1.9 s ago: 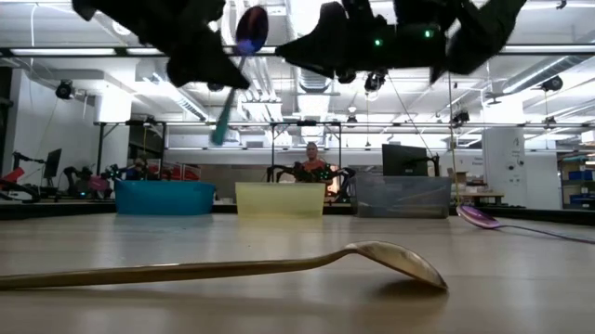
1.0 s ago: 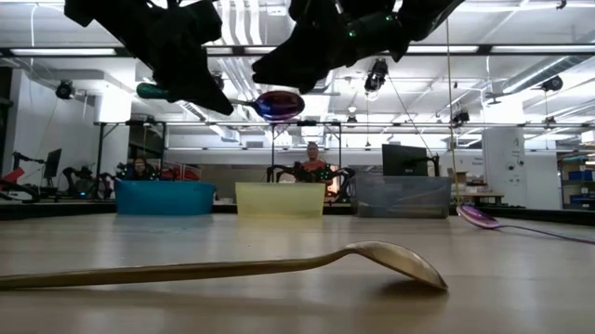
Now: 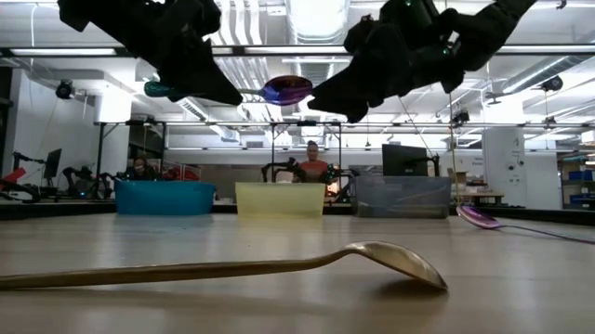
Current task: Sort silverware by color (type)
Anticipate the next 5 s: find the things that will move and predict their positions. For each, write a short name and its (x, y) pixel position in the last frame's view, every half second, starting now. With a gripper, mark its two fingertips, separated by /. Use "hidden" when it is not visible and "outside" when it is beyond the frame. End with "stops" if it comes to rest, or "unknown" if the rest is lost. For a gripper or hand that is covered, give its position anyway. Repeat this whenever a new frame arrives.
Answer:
iridescent spoon with teal handle: (238, 90) (240, 89) (239, 88) (238, 86) (237, 84) (238, 86) (243, 107) (248, 123) (249, 129) (249, 132) (250, 135)
robot's left gripper: (239, 100)/(239, 100) (242, 98)/(242, 98) (244, 95)/(244, 95) (244, 95)/(244, 95) (244, 95)/(244, 94) (240, 97)/(245, 94) (234, 106)/(242, 107) (249, 118)/(260, 124) (263, 131)/(274, 139) (269, 131)/(273, 133) (272, 134)/(272, 134)
robot's right gripper: (312, 89)/(309, 101) (305, 77)/(303, 88) (289, 77)/(288, 88) (285, 79)/(285, 81) (286, 80)/(286, 80) (286, 80)/(286, 80) (288, 111)/(288, 111) (296, 120)/(296, 120) stops

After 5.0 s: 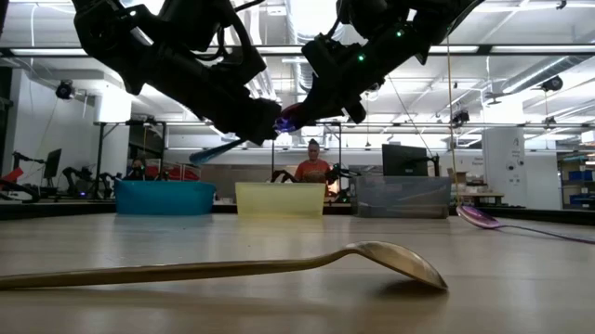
iridescent spoon with teal handle: (250, 135) (254, 135) (251, 121) (245, 95) (245, 98) (243, 101) (242, 98) (250, 109) (257, 124) (256, 131) (256, 137)
robot's left gripper: (272, 134)/(272, 134) (275, 134)/(275, 134) (268, 123)/(268, 123) (264, 93)/(264, 93) (269, 105)/(269, 105) (268, 105)/(268, 105) (267, 103)/(269, 101) (257, 111)/(264, 109) (264, 114)/(273, 118) (270, 135)/(278, 146) (280, 138)/(285, 144)
robot's right gripper: (295, 120)/(295, 120) (293, 119)/(299, 124) (306, 95)/(314, 104) (316, 62)/(313, 74) (291, 72)/(291, 86) (284, 84)/(284, 88) (285, 89)/(285, 90) (292, 102)/(292, 103) (298, 124)/(298, 124) (297, 129)/(297, 129) (298, 130)/(298, 130)

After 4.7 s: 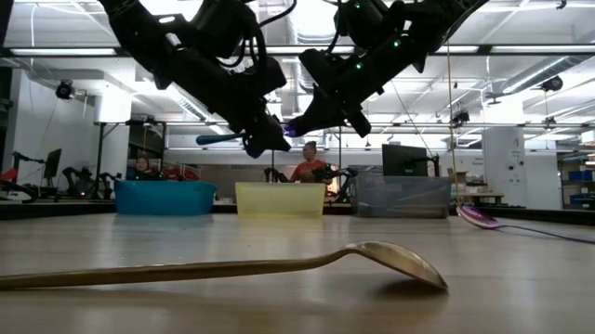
iridescent spoon with teal handle: (256, 134) (256, 140) (256, 146) (251, 148) (226, 138) (201, 128) (183, 133) (170, 149) (161, 161) (158, 165) (162, 175)
robot's left gripper: (280, 136)/(286, 146) (280, 139)/(283, 142) (284, 145)/(284, 145) (285, 159)/(285, 159) (275, 168)/(275, 168) (236, 153)/(236, 153) (199, 138)/(199, 138) (174, 166)/(174, 166) (166, 182)/(166, 182) (164, 187)/(164, 187) (170, 195)/(170, 195)
robot's right gripper: (297, 130)/(298, 130) (298, 130)/(298, 131) (298, 130)/(298, 130) (294, 125)/(302, 133) (296, 124)/(306, 133) (309, 99)/(316, 108) (318, 87)/(324, 95) (327, 102)/(334, 105) (331, 107)/(337, 109) stops

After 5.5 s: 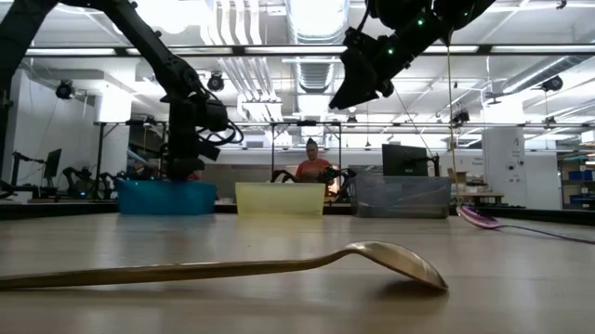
iridescent spoon with teal handle: (163, 175) (165, 175) (162, 186) (161, 192) stops
robot's left gripper: (177, 194)/(177, 194) (180, 194)/(180, 194) (180, 195)/(180, 195) (181, 194)/(182, 195) (202, 162)/(204, 163) (230, 130)/(232, 129) (241, 120)/(242, 118) (255, 131)/(256, 130) (258, 136)/(260, 135) (256, 140)/(257, 138) (259, 134)/(261, 133)
robot's right gripper: (331, 108)/(337, 109) (329, 105)/(336, 108) (329, 104)/(336, 108) (329, 105)/(337, 108) (330, 105)/(336, 108) (330, 105)/(336, 109) (332, 108)/(339, 113) (359, 127)/(367, 135) (472, 175)/(481, 174) (501, 207)/(518, 207) (510, 231)/(528, 229)

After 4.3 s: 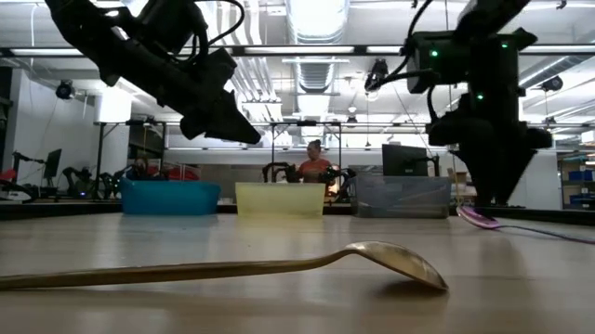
iridescent spoon with purple bowl: (517, 227) (514, 227) (511, 227) (445, 190) (347, 126) (297, 90) (284, 82) (283, 82) (278, 101) stops
robot's left gripper: (256, 140)/(257, 138) (259, 135)/(260, 133) (259, 134)/(261, 132) (258, 134)/(260, 133) (268, 113)/(270, 111) (273, 105)/(278, 95) (285, 114)/(291, 106) (294, 103)/(295, 103) (295, 103)/(295, 102) (297, 92)/(297, 92) (295, 79)/(295, 79)
robot's right gripper: (493, 200)/(507, 199) (505, 211)/(523, 212) (517, 243)/(525, 240) (466, 210)/(466, 210) (336, 117)/(336, 117) (289, 72)/(289, 73) (281, 69)/(281, 69) (282, 69)/(282, 70) (279, 66)/(288, 75) (292, 68)/(302, 78) (283, 51)/(288, 64)

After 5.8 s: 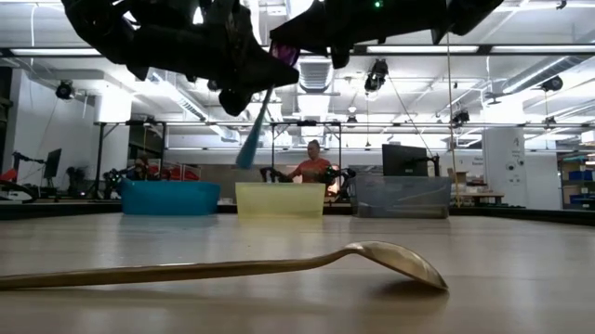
iridescent spoon with purple bowl: (269, 95) (282, 108) (291, 128) (271, 126) (266, 128) (266, 128) (263, 128) (235, 130) (190, 123) (167, 126) (144, 128)
robot's left gripper: (295, 80)/(295, 80) (293, 94)/(297, 86) (262, 106)/(270, 101) (275, 104)/(283, 101) (274, 125)/(282, 125) (278, 124)/(278, 124) (278, 124)/(278, 124) (248, 131)/(248, 131) (201, 127)/(201, 127) (168, 123)/(168, 123) (152, 135)/(152, 135)
robot's right gripper: (274, 31)/(274, 31) (283, 48)/(283, 48) (313, 74)/(313, 74) (306, 92)/(307, 92) (303, 91)/(303, 91) (302, 91)/(303, 91) (299, 91)/(304, 94) (302, 70)/(314, 77) (331, 54)/(340, 59) (347, 61)/(353, 61) (357, 74)/(361, 74)

